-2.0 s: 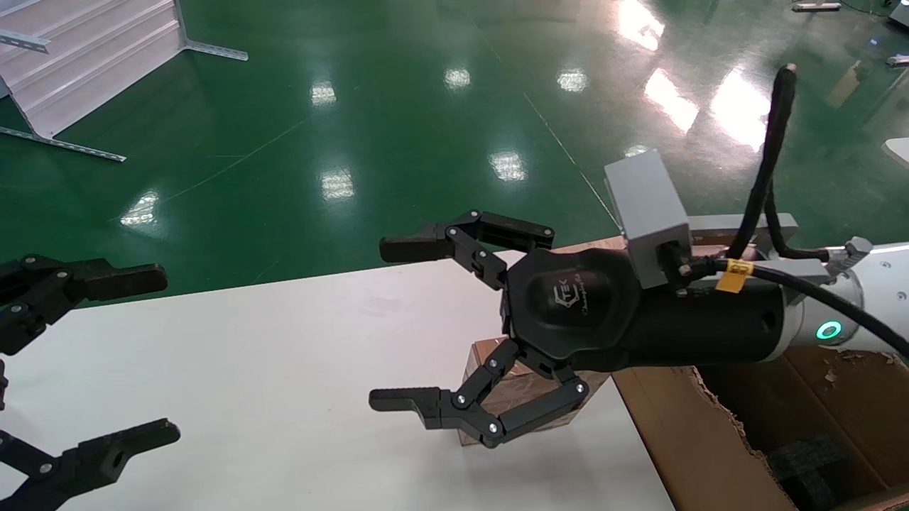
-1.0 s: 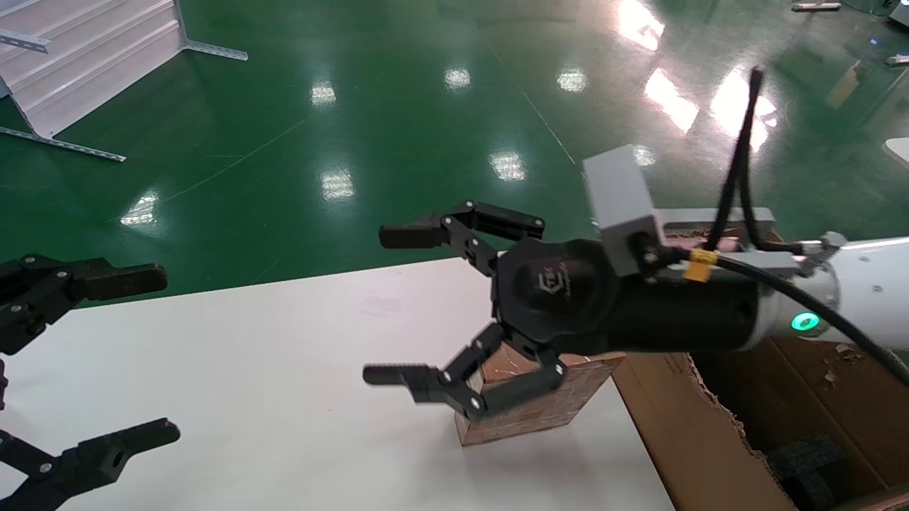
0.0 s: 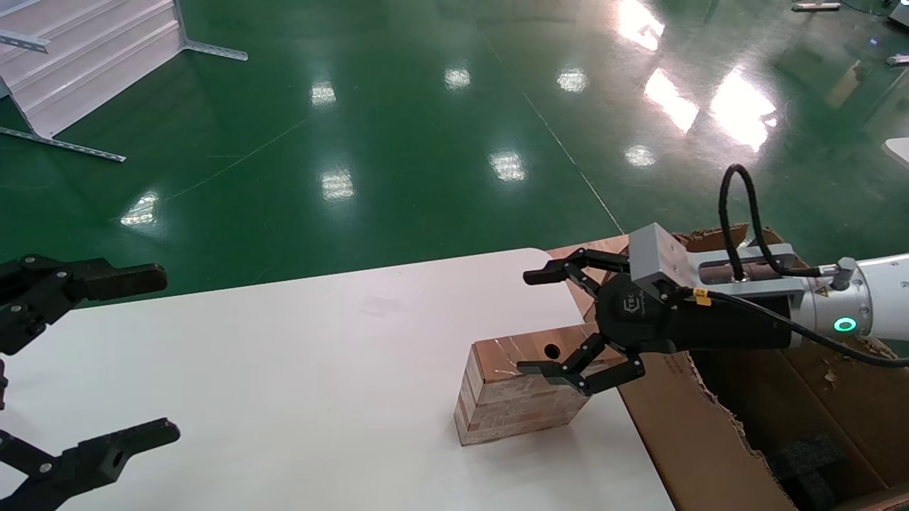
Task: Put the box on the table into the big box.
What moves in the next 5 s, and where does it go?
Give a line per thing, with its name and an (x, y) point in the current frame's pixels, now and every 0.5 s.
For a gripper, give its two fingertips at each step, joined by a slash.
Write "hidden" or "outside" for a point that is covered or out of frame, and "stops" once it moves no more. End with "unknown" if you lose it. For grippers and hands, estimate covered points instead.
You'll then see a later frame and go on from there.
robot's right gripper: (511, 364)/(514, 292) (519, 366)/(523, 299) (511, 367)/(513, 299) (522, 383)/(521, 313) (533, 378)/(533, 312) (545, 393)/(543, 327) (548, 402)/(546, 335) (552, 401)/(549, 335) (552, 399)/(549, 333) (551, 400)/(549, 335) (547, 394)/(545, 342)

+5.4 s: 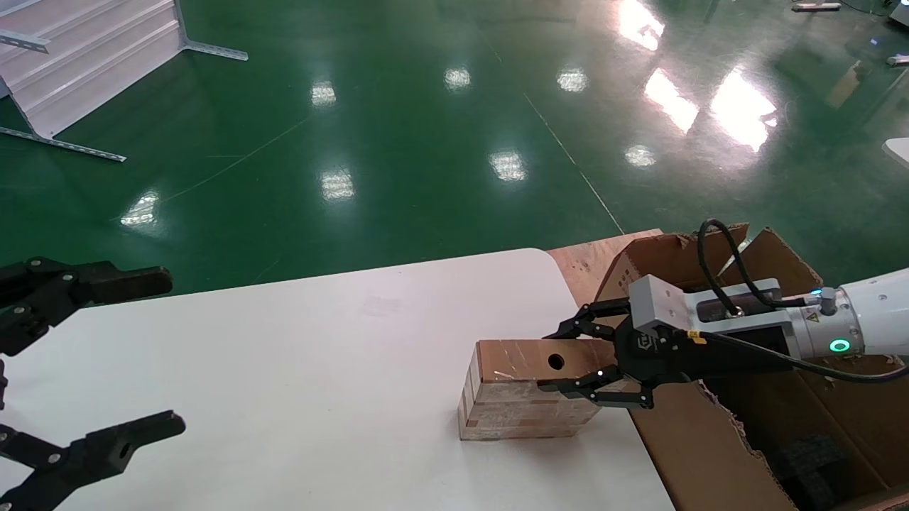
small brown cardboard box with a hole: (537, 387) (540, 383) (588, 250) (793, 197) (802, 295) (820, 343) (815, 358) (810, 373) (804, 376) (798, 373) (741, 390)
robot's left gripper: (80, 420)/(75, 290) (96, 397)/(91, 303) (109, 364)/(106, 326) (110, 348)/(110, 339) (110, 347)/(110, 341) (110, 347)/(110, 341) (110, 347)/(110, 341) (110, 347)/(110, 341) (110, 347)/(110, 341) (110, 348)/(109, 339) (109, 363)/(106, 326)
robot's right gripper: (542, 386)/(541, 352) (544, 372)/(544, 344) (599, 252)/(604, 224) (787, 198)/(803, 177) (821, 265)/(839, 252) (843, 301)/(864, 292) (844, 328)/(865, 321) (836, 355)/(857, 351) (827, 361)/(848, 357) (825, 355)/(846, 351) (822, 356)/(852, 350)

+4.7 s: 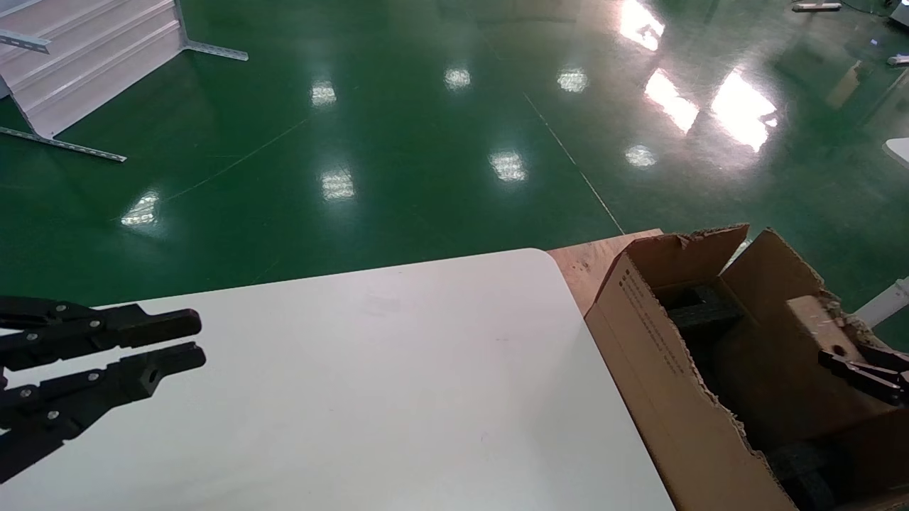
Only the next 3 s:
small brown cardboard box with a hole: (795, 372) (742, 390) stops
robot's left gripper: (110, 351)/(109, 336) (105, 375)/(101, 317) (89, 407)/(84, 296) (76, 423)/(72, 288) stops
robot's right gripper: (824, 356)/(847, 351) (808, 347)/(843, 339) (745, 279)/(784, 260) (698, 201)/(739, 170) (659, 196)/(696, 162) (574, 202)/(603, 158) (494, 233)/(516, 172)

